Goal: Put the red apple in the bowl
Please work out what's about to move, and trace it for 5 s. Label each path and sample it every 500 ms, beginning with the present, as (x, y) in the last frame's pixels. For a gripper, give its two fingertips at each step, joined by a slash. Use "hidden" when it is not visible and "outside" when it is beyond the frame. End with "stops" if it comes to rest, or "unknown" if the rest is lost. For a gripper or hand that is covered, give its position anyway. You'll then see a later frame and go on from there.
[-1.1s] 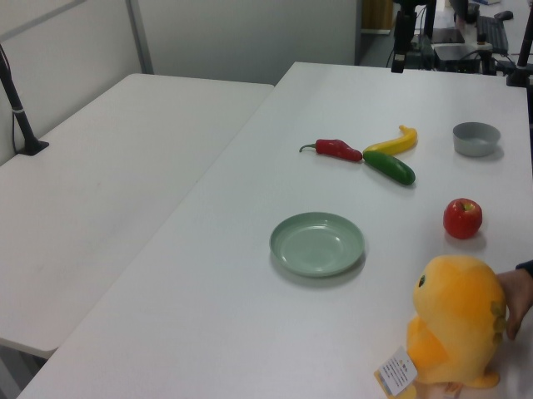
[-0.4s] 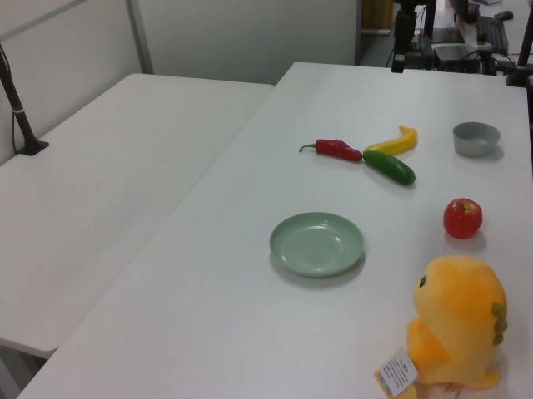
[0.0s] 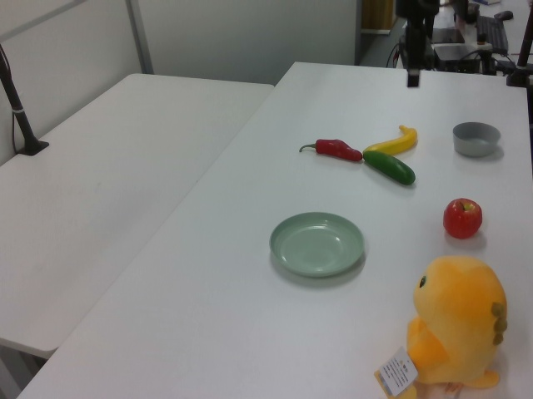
red apple: (462, 219) (462, 219) (462, 219) (462, 219) (462, 219) (462, 219) (462, 217) (461, 214) (460, 201) (461, 161) (465, 112)
gripper: (414, 74)/(415, 90) (440, 104)/(446, 122) (472, 154)/(484, 174) (477, 186)/(487, 209) (468, 197)/(476, 221) (464, 194)/(474, 220) (462, 201)/(472, 227) (464, 203)/(471, 223) (463, 193)/(469, 213) (463, 150)/(466, 169) (471, 100)/(472, 114)

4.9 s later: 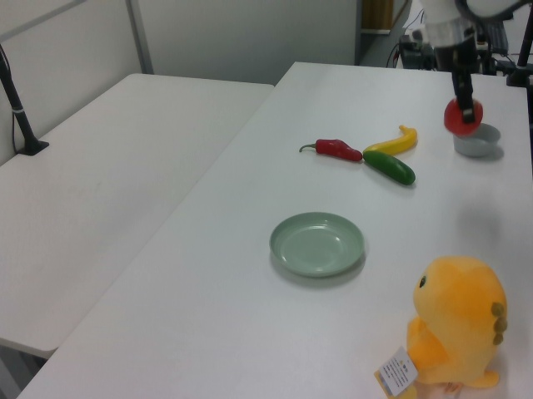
red apple: (463, 116) (482, 83) (476, 105) (476, 125) (478, 135) stops
gripper: (469, 107)/(470, 122) (489, 76)/(490, 86) (482, 99)/(483, 110) (481, 119)/(483, 131) (483, 127)/(485, 139) (485, 122)/(487, 138) (484, 105)/(487, 120) (462, 43)/(461, 56) (444, 22)/(439, 33) (413, 39)/(406, 51) (389, 61)/(381, 74)

